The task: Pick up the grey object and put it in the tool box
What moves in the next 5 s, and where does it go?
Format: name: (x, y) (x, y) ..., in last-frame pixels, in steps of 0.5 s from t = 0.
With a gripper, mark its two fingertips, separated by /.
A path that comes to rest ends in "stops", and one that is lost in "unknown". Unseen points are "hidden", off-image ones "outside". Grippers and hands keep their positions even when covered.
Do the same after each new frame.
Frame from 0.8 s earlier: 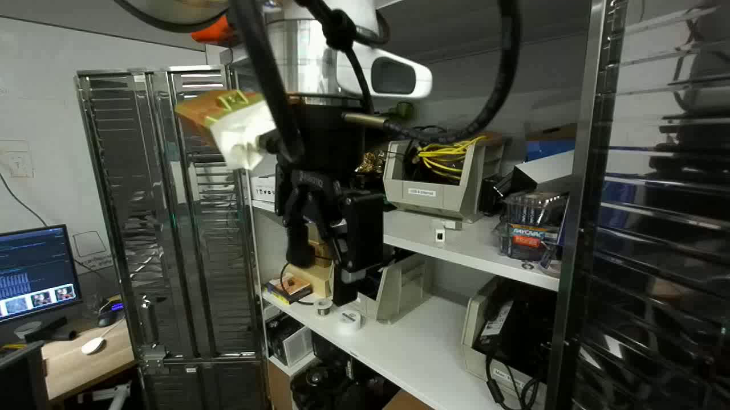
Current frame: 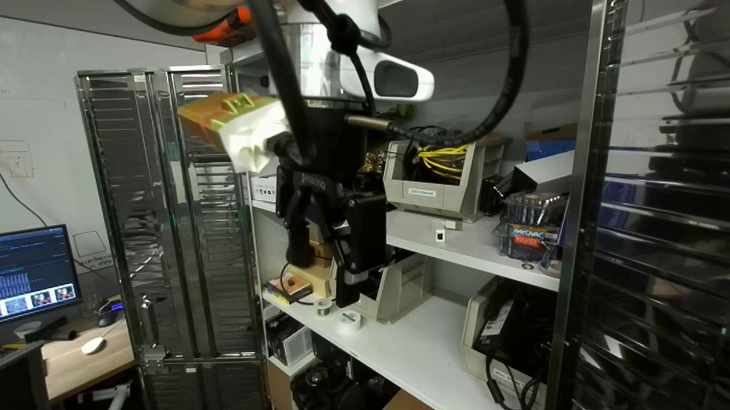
small grey adapter: (441, 232) (441, 232) (441, 232) (441, 232) (441, 232) (441, 232) (441, 232) (446, 232) (421, 225) (393, 232) (386, 239)
gripper: (349, 303)/(302, 264) (382, 291)/(320, 268) (422, 267)/(358, 262) (456, 233)/(400, 240) (462, 228)/(415, 237) (458, 227)/(418, 234) (442, 237)/(427, 239) (454, 237)/(445, 239) (424, 235)/(414, 236) (402, 238)/(391, 238) (395, 243)/(386, 241)

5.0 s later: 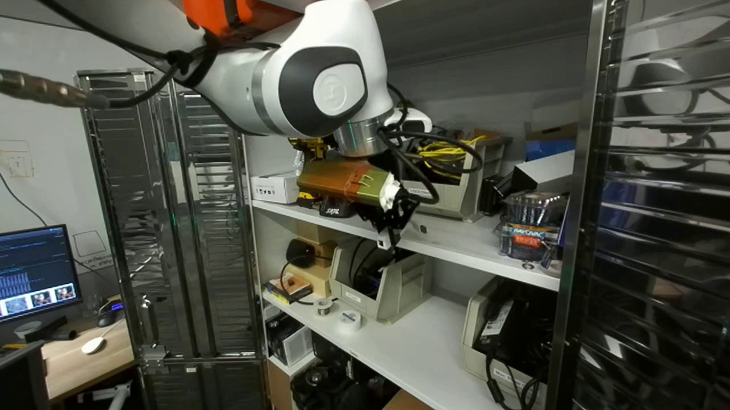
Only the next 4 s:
small grey adapter: (386, 239) (414, 172) hidden hidden hidden hidden hidden hidden hidden
gripper: (395, 243)/(386, 241) (402, 179)/(394, 176) (433, 137)/(426, 134) (449, 125)/(442, 123) (451, 130)/(440, 128) (459, 129)/(430, 124) (451, 128)/(417, 125) (435, 165)/(397, 160) (364, 198)/(321, 190)

